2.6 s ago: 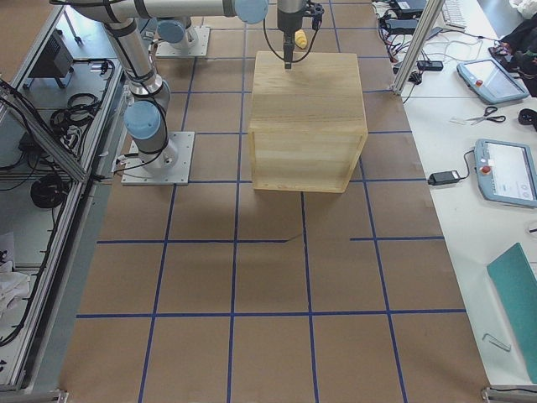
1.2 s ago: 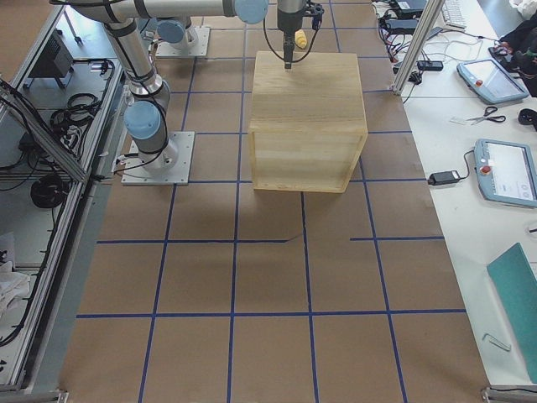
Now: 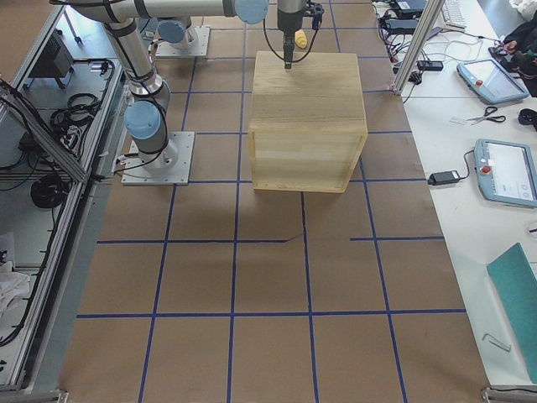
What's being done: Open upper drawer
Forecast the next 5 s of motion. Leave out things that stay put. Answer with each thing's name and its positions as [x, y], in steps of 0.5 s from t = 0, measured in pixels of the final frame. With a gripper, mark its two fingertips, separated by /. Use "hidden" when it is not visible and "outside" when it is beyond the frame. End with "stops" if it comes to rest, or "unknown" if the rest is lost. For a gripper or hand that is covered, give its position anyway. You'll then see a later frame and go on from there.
right gripper: outside outside outside outside [307, 49]/[307, 41] [306, 55]/[306, 47] [305, 59]/[305, 52] [303, 63]/[303, 55] stops

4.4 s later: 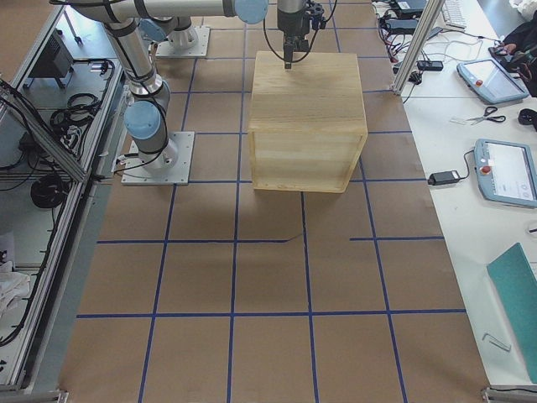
wooden upper drawer: hidden hidden hidden hidden hidden [306, 89] [306, 85] [306, 78] [307, 71] [307, 64] [308, 59]
right gripper: [301, 65]/[301, 57] [301, 65]/[301, 57] [303, 64]/[303, 57] [305, 64]/[305, 56] [307, 63]/[307, 55] [309, 62]/[309, 54] [312, 58]/[312, 51] [314, 54]/[314, 46] [316, 48]/[316, 41] [317, 43]/[317, 36] [318, 38]/[318, 31]

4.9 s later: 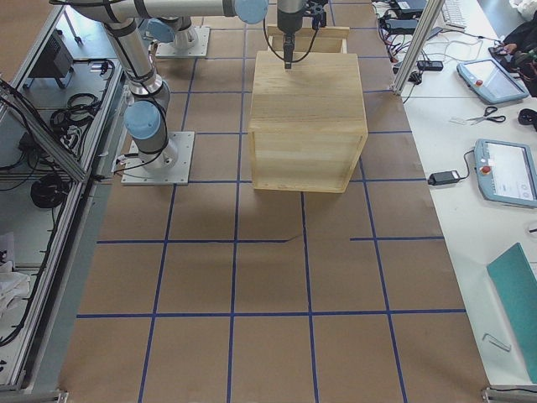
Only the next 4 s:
right gripper: [318, 39]/[318, 32] [319, 36]/[319, 29] [319, 31]/[319, 24] [319, 26]/[319, 19] outside outside outside outside outside

